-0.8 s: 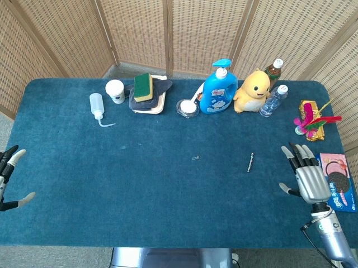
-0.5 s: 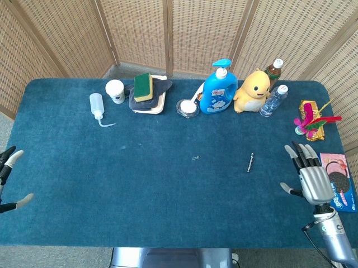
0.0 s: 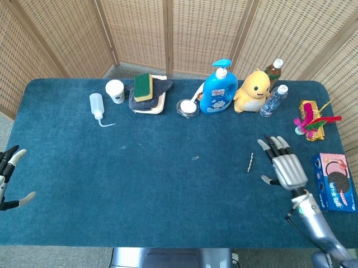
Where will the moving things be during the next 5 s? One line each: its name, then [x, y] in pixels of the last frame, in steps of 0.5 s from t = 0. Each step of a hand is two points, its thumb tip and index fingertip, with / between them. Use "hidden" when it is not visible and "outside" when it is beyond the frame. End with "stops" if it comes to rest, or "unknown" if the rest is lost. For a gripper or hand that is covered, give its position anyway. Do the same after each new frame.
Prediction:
small silver beaded metal rod: [251, 162] [251, 162] [251, 162] [250, 162] [246, 161] stops
right robot hand: [262, 176]/[258, 140] [255, 173]/[247, 138] [254, 171]/[246, 137] [248, 171]/[241, 139] [240, 168]/[235, 135] [235, 165]/[230, 132] [235, 167]/[229, 138] [236, 173]/[230, 152] [236, 171]/[233, 157] [234, 168]/[233, 158] [234, 166]/[234, 159]

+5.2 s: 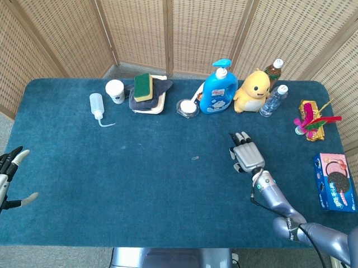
small silver beaded metal rod: [244, 160] hidden hidden hidden hidden hidden hidden hidden hidden [231, 162] [221, 163]
right robot hand: [234, 165]/[234, 159] [235, 167]/[235, 162] [236, 165]/[235, 160] [237, 164]/[236, 160] [235, 165]/[235, 161] [235, 164]/[235, 160] [235, 164]/[235, 161] [234, 164]/[234, 161] [232, 163]/[232, 162] [226, 164]/[226, 162] [217, 164]/[217, 162]

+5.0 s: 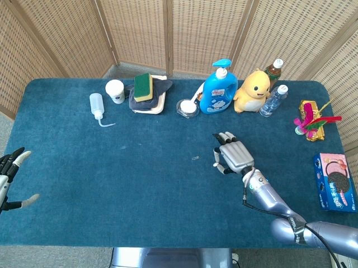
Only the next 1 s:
small silver beaded metal rod: [222, 164] [213, 160] [200, 157]
right robot hand: [218, 165]/[218, 162] [210, 160]/[210, 159] [196, 156]/[197, 154]

